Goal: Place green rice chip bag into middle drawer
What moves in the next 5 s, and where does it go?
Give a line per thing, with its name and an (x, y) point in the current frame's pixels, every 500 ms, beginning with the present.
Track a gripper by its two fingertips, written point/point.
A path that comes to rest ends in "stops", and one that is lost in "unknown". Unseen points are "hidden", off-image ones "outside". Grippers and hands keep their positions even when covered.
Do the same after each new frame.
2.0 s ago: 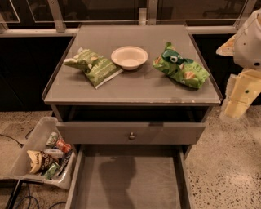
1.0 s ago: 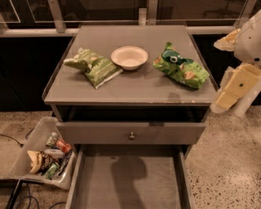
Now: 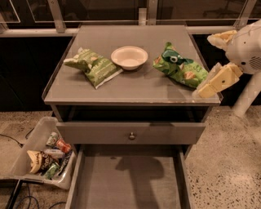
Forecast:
robot gripper: (196, 95)/(208, 39) (188, 93)/(203, 37) (181, 90)/(198, 35) (174, 87)/(194, 33) (173, 83)/(193, 32) (173, 81)/(192, 35) (172, 81)/(190, 41) (172, 81)/(187, 47) (172, 75)/(181, 54) (175, 71)/(181, 56) (177, 68)/(181, 56)

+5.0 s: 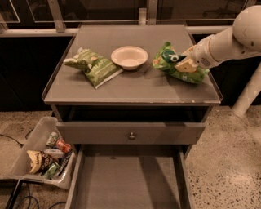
green rice chip bag: (180, 64) (182, 64) (187, 68) (195, 74) (202, 84) (207, 102) (208, 116) (199, 130) (183, 150) (171, 161) (166, 165)
robot gripper: (177, 68)/(181, 56) (178, 67)/(183, 55) (184, 70)/(189, 58) (192, 75)/(197, 63) (199, 88)/(204, 73) (205, 106)/(210, 91) (206, 119)/(212, 105) (197, 133)/(202, 119) (180, 153)/(186, 141) (170, 164)/(175, 153) (165, 167)/(170, 158)

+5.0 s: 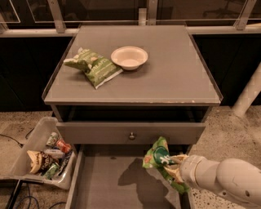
green rice chip bag: (166, 165) (162, 166) (154, 167) (147, 170) (141, 173) (140, 171) (140, 170) (140, 170) (140, 170) (140, 171) (139, 173)
robot gripper: (165, 167)/(170, 158) (161, 168)/(166, 159) (153, 170)/(158, 160) (145, 172)/(150, 163) (139, 175)/(144, 166) (138, 174)/(142, 166) (138, 172)/(143, 165) (139, 172)/(144, 165) (139, 172)/(144, 165) (137, 175)/(147, 163) (131, 184)/(158, 157)

